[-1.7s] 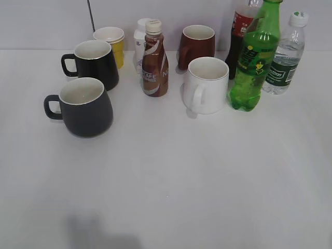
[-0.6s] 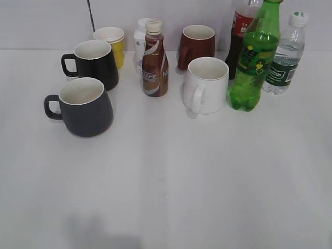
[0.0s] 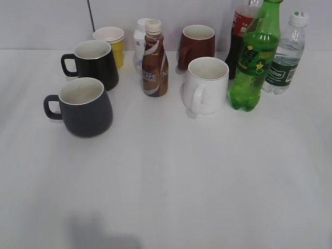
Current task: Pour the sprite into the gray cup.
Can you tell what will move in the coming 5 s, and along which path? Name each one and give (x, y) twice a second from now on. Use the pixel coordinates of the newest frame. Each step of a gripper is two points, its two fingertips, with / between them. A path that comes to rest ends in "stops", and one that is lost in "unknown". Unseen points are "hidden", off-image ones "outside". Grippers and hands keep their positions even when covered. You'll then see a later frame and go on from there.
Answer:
gray mug: (82, 107) (82, 107) (82, 107) (83, 106) (82, 98) (81, 85) (78, 80) (75, 76) (78, 74) (106, 84) (151, 106)
green Sprite bottle: (255, 57) (255, 57) (255, 57) (255, 57) (255, 57) (255, 57) (255, 57) (255, 57) (256, 59) (243, 55) (211, 46)
robot's left gripper: outside outside (17, 113)/(34, 118) (42, 102)/(57, 107) (58, 90)/(61, 91) (51, 70)/(53, 71) (46, 62)/(49, 63) (44, 58)/(47, 59) (44, 58)/(47, 59) (77, 60)/(79, 62) (122, 78)/(124, 80)
robot's right gripper: outside outside outside outside outside outside outside (256, 70)/(291, 65) (238, 47)/(265, 47) (233, 35)/(256, 24) (194, 61)/(201, 31)

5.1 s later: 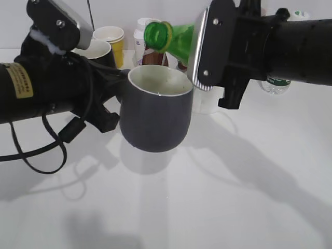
gray mug: (155, 108) (147, 99) (147, 101) (146, 101) (144, 99) (134, 81) (113, 87) (91, 93) (83, 98) stops
green Sprite bottle: (209, 46) (207, 29) (206, 11) (206, 17) (205, 28) (209, 43) (236, 48) (263, 52) (274, 54) (284, 49) (281, 56)
robot's left gripper: (124, 79)/(126, 81) (114, 69)/(117, 71) (114, 70)/(116, 73) (114, 70)/(116, 73) (112, 69)/(114, 71) (100, 56)/(103, 58) (57, 64)/(60, 65) (53, 85)/(55, 86) (52, 91)/(58, 93) (40, 101)/(53, 104) (22, 95)/(36, 98)
robot's right gripper: (195, 60)/(200, 29) (195, 36)/(196, 4) (197, 14)/outside (198, 14)/outside (196, 39)/(200, 7) (188, 46)/(207, 26) (239, 25)/(265, 16) (249, 41)/(275, 34) (249, 41)/(275, 34) (256, 31)/(282, 25) (261, 46)/(284, 45)

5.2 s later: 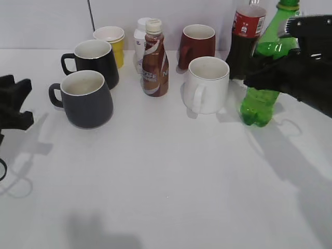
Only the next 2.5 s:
robot's left gripper: (13, 82)/(28, 85) (7, 72)/(22, 76) outside outside stops
robot's right gripper: (252, 61)/(274, 58) (245, 60)/(276, 54) outside outside stops

